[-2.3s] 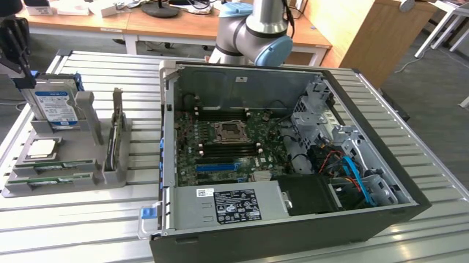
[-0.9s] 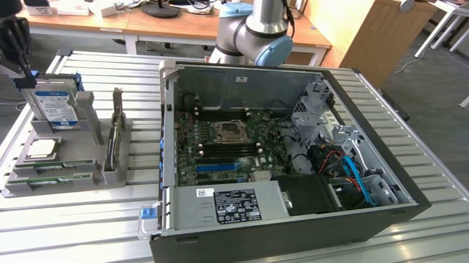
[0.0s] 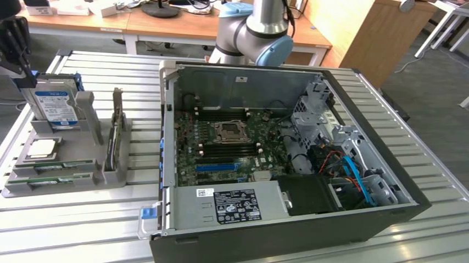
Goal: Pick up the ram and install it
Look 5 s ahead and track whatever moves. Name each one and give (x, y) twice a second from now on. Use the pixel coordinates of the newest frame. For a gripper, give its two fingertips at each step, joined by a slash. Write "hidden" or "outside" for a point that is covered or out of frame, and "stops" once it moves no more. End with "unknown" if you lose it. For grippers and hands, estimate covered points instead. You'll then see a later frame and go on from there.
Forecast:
black two-finger gripper: (26, 87)/(32, 80) (26, 87)/(32, 80) (26, 88)/(32, 80) (26, 88)/(32, 81) (26, 88)/(32, 81) (26, 90)/(33, 82) (27, 92)/(34, 84) (27, 94)/(35, 85) (29, 96)/(36, 88) (30, 99)/(38, 89) (31, 101)/(38, 91)

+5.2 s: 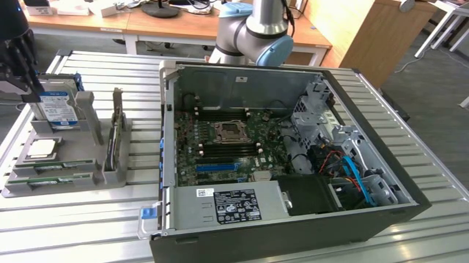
black two-finger gripper: (32, 102)/(39, 92) (33, 104)/(40, 94) (34, 106)/(41, 97) (34, 107)/(41, 98) (34, 109)/(41, 100) (32, 112)/(40, 102) (31, 114)/(39, 105) (30, 116)/(38, 107) (29, 119)/(37, 109) (28, 121)/(36, 112) (26, 124)/(35, 114)

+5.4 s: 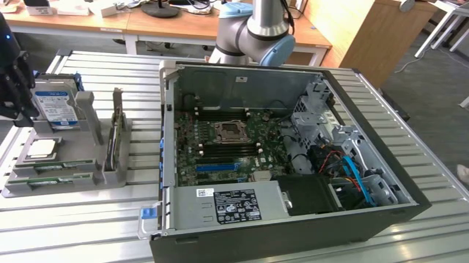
black two-finger gripper: (24, 126)/(34, 115) (23, 127)/(33, 117) (23, 128)/(33, 118) (24, 130)/(34, 119) (26, 132)/(35, 122) (27, 136)/(37, 125) (29, 139)/(38, 128) (30, 141)/(39, 131) (32, 143)/(40, 133) (33, 145)/(41, 135) (34, 148)/(42, 137)

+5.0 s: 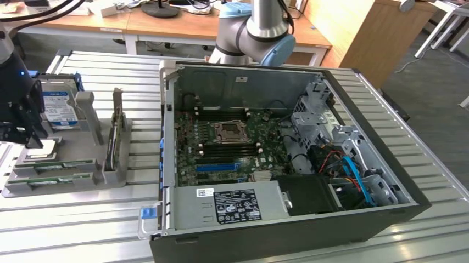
black two-finger gripper: (34, 148)/(42, 137) (35, 150)/(44, 139) (36, 151)/(44, 141) (38, 153)/(46, 143) (39, 155)/(47, 145) (40, 157)/(47, 147) (40, 159)/(48, 148) (41, 160)/(48, 149) (41, 161)/(48, 150) stops

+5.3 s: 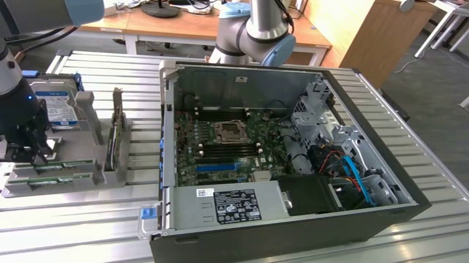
black two-finger gripper: (40, 165)/(48, 153) (38, 167)/(47, 155) (37, 169)/(46, 157) (37, 170)/(46, 158) (37, 171)/(45, 159) (37, 171)/(45, 159) (38, 172)/(46, 160) (39, 173)/(46, 162) stops

